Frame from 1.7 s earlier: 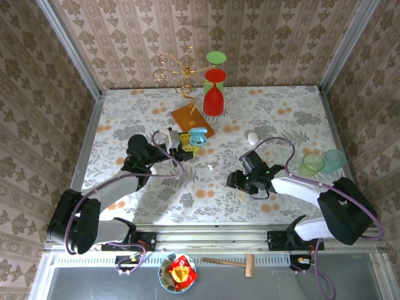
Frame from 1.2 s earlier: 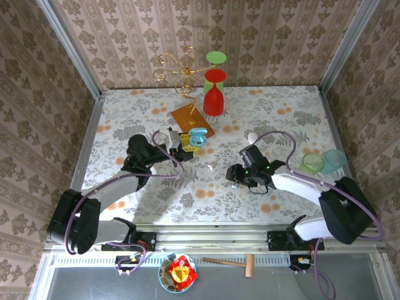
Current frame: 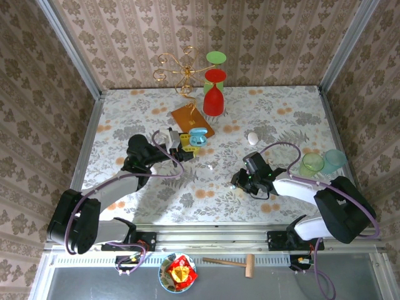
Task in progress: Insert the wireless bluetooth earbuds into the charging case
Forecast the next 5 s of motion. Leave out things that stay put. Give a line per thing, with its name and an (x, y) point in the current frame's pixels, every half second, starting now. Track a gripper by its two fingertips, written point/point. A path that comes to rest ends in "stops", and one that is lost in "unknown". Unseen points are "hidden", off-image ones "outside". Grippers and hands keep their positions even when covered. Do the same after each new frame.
blue earbud: (234, 186) (234, 186) (230, 173) (222, 153) hidden hidden hidden hidden hidden hidden hidden
robot's right gripper: (233, 182)/(237, 185) (233, 183)/(236, 185) (234, 177)/(237, 178) (223, 146)/(225, 147) (206, 140)/(209, 140) (199, 138)/(202, 138) (196, 140)/(200, 139) (194, 141)/(200, 140) (194, 142)/(202, 141) (194, 140)/(203, 139) (198, 143)/(207, 142)

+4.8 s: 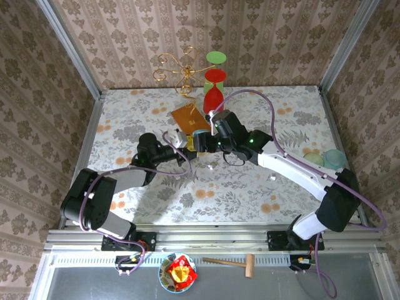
robot's right gripper: (195, 142)/(207, 140) (199, 142)/(206, 141) (196, 139)/(203, 138) (195, 137)/(202, 136) (194, 135)/(200, 135) (196, 135)/(200, 134) (195, 137)/(199, 136) (196, 136)/(199, 136) (195, 136)/(198, 136) (196, 136)/(199, 137) (197, 132)/(199, 133)

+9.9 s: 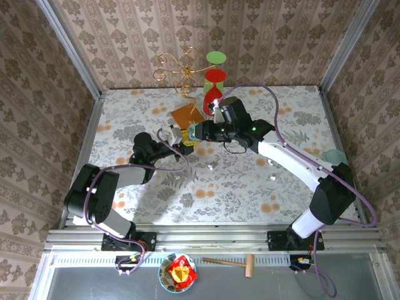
blue charging case: (196, 132) (196, 131) (195, 131) (194, 132) (194, 133) (194, 133) (195, 132) (194, 129) (197, 130) (207, 130) (222, 137)
robot's left gripper: (195, 134)/(198, 140) (195, 133)/(198, 140) (194, 133)/(197, 139) (191, 132)/(195, 138) (192, 133)/(195, 139) (193, 133)/(196, 140) (193, 131)/(196, 137) (193, 128)/(196, 135) (192, 126)/(196, 132) (183, 125)/(198, 144) (186, 131)/(200, 150)
robot's right gripper: (195, 132)/(201, 133) (193, 130)/(198, 131) (192, 132)/(198, 132) (199, 121)/(211, 120) (191, 120)/(205, 118) (200, 128)/(212, 131) (195, 124)/(196, 129) (196, 123)/(197, 128) (196, 123)/(196, 127) (211, 126)/(213, 128) (224, 132)/(227, 134)

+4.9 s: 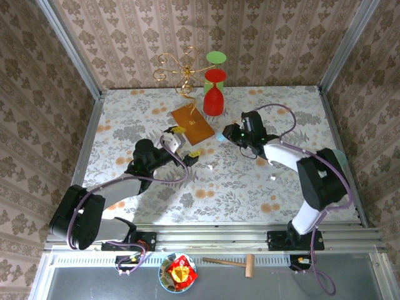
white charging case: hidden hidden hidden hidden (252, 139) (235, 147) (217, 155) (206, 159) (204, 155) (202, 152) (203, 151)
robot's left gripper: (186, 131)/(200, 150) (185, 132)/(199, 150) (184, 132)/(198, 150) (185, 133)/(199, 151) (185, 133)/(199, 151) (183, 131)/(197, 149) (191, 136)/(198, 155) (199, 144)/(201, 161) (200, 146)/(201, 159) (203, 150)/(203, 160) (203, 152)/(203, 159)
robot's right gripper: (225, 131)/(228, 134) (222, 133)/(227, 135) (237, 126)/(254, 128) (250, 137)/(263, 138) (250, 140)/(259, 140) (250, 142)/(257, 141) (218, 156)/(221, 151) (208, 160)/(210, 154) (205, 157)/(206, 150) (206, 158)/(206, 152) (206, 160)/(207, 151)

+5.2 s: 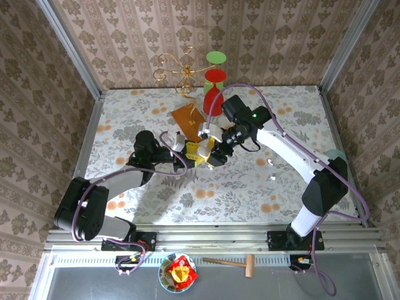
white charging case: (204, 151) (204, 148) (204, 148) (204, 147) (204, 145) (205, 144) (204, 144) (203, 143) (204, 144) (205, 144) (208, 146)
robot's left gripper: (203, 151)/(203, 158) (202, 146)/(202, 153) (202, 147)/(202, 154) (202, 146)/(203, 153) (202, 146)/(202, 152) (202, 145)/(203, 152) (201, 142)/(202, 149) (201, 142)/(202, 148) (201, 141)/(202, 148) (203, 146)/(203, 152) (204, 148)/(204, 154)
robot's right gripper: (207, 161)/(209, 148) (213, 151)/(218, 140) (209, 153)/(214, 138) (208, 151)/(214, 138) (211, 140)/(218, 129) (212, 142)/(219, 130) (212, 149)/(219, 133) (206, 150)/(213, 136) (210, 145)/(218, 134) (213, 139)/(218, 131) (211, 141)/(211, 140)

